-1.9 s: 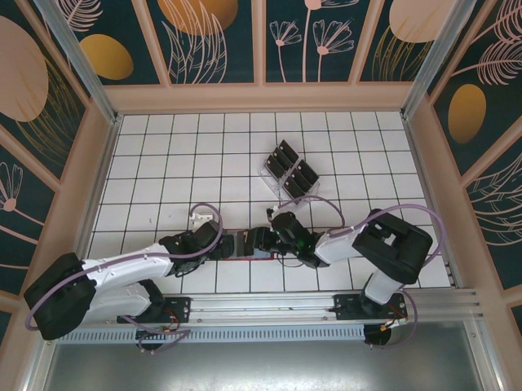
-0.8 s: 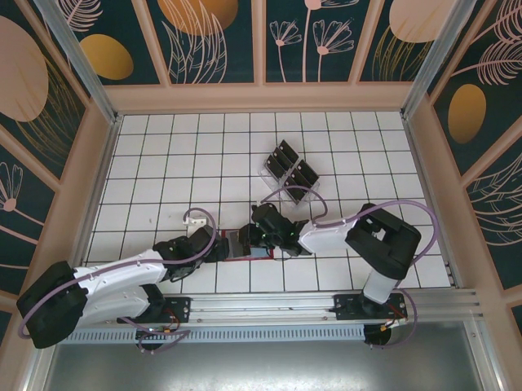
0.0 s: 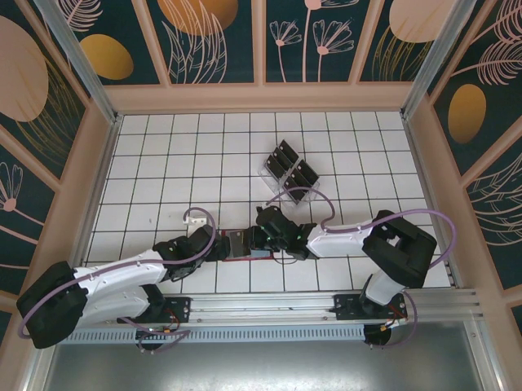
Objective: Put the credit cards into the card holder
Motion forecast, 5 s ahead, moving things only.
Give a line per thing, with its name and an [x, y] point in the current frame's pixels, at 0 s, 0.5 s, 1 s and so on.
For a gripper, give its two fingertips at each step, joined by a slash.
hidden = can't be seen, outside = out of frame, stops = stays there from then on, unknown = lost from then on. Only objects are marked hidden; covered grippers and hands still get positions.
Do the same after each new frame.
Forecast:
robot's left gripper: [195, 244]/[223, 242] [196, 244]/[224, 242] [199, 243]/[226, 242] [198, 244]/[225, 242] [186, 243]/[215, 239] [181, 248]/[210, 244] [183, 249]/[211, 244] [182, 249]/[211, 244] [184, 249]/[212, 243] [184, 246]/[213, 240] [201, 231]/[229, 228]
robot's right gripper: [245, 237]/[250, 238] [246, 243]/[251, 244] [239, 245]/[243, 245] [236, 247]/[240, 247] [237, 246]/[241, 246] [240, 244]/[244, 244] [241, 245]/[244, 245] [232, 249]/[235, 249] [232, 248]/[239, 248] [243, 241]/[250, 240] [256, 237]/[264, 237]

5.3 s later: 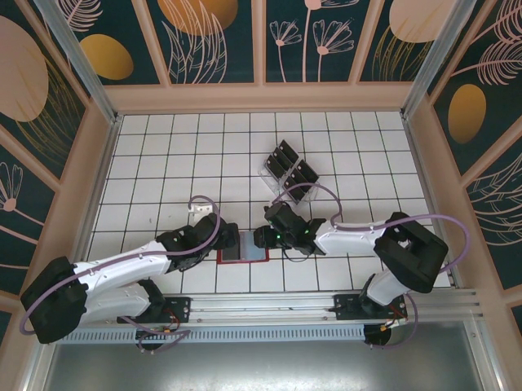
robot's left gripper: [204, 231]/[232, 228] [205, 236]/[233, 235] [211, 241]/[238, 243] [216, 246]/[243, 249] [210, 240]/[238, 239] [209, 241]/[237, 240] [209, 242]/[237, 244] [214, 244]/[241, 247] [216, 247]/[242, 252] [215, 245]/[243, 250] [214, 244]/[242, 247]
robot's right gripper: [257, 238]/[265, 237] [249, 237]/[257, 236] [250, 236]/[257, 237] [252, 235]/[258, 237] [253, 230]/[260, 231] [250, 234]/[258, 235] [245, 235]/[252, 236] [244, 235]/[251, 236] [242, 235]/[249, 236] [242, 235]/[248, 236] [250, 231]/[257, 233]

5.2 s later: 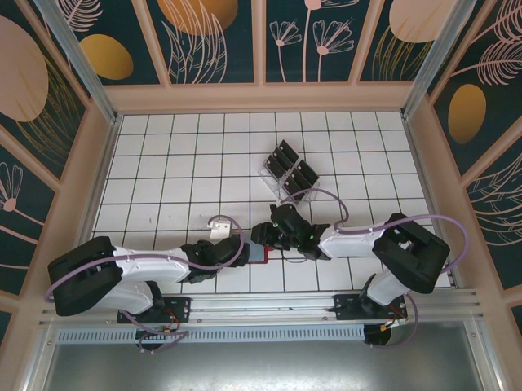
robot's left gripper: [214, 244]/[242, 246] [214, 244]/[242, 246] [214, 244]/[242, 246] [214, 244]/[242, 245] [211, 244]/[239, 246] [200, 249]/[228, 249] [202, 247]/[230, 248] [206, 244]/[234, 245] [207, 243]/[234, 245] [208, 247]/[234, 251] [211, 247]/[238, 252]
robot's right gripper: [253, 234]/[260, 236] [254, 238]/[262, 240] [254, 238]/[262, 240] [251, 237]/[259, 239] [250, 237]/[257, 239] [248, 234]/[255, 235] [239, 237]/[246, 238] stops

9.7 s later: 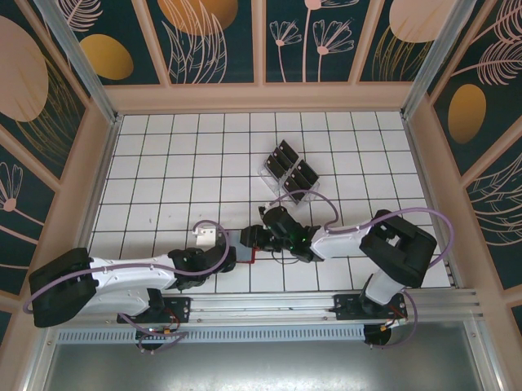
robot's left gripper: [203, 251]/[229, 250] [203, 251]/[228, 250] [202, 251]/[227, 250] [201, 251]/[226, 250] [201, 251]/[226, 250] [201, 251]/[226, 250] [201, 251]/[226, 251] [201, 251]/[226, 251] [201, 251]/[226, 250] [198, 241]/[224, 238] [182, 228]/[211, 220]
robot's right gripper: [241, 237]/[248, 239] [240, 246]/[247, 247] [236, 243]/[244, 245] [234, 238]/[242, 240] [230, 237]/[237, 239] [240, 229]/[247, 231] [237, 228]/[245, 229] [235, 228]/[243, 229] [231, 231]/[238, 232] [229, 231]/[236, 232] [206, 226]/[214, 227]

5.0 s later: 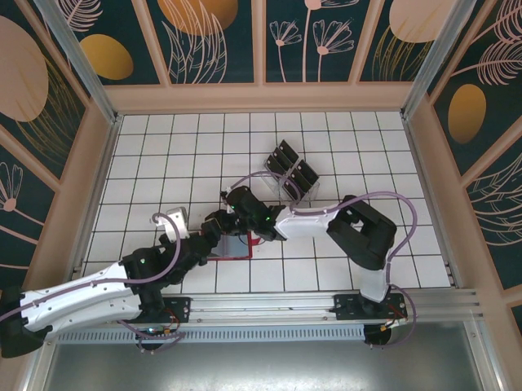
red card holder: [227, 244] [227, 244] [230, 244] [240, 244] [248, 244] stops
black credit card: [215, 244] [215, 244] hidden hidden [236, 244] stops
robot's left gripper: [183, 228]/[211, 221] [182, 224]/[211, 215] [191, 225]/[221, 218] [200, 227]/[229, 222] [201, 234]/[230, 230] [202, 233]/[231, 232] [205, 222]/[233, 221] stops
robot's right gripper: [206, 226]/[214, 227] [208, 238]/[217, 238] [218, 242]/[226, 242] [233, 242]/[242, 242] [249, 208]/[257, 209] [288, 179]/[298, 179] [290, 182]/[300, 180] [288, 187]/[297, 184] [286, 188]/[294, 186] [291, 187]/[295, 186] [292, 185]/[293, 185]

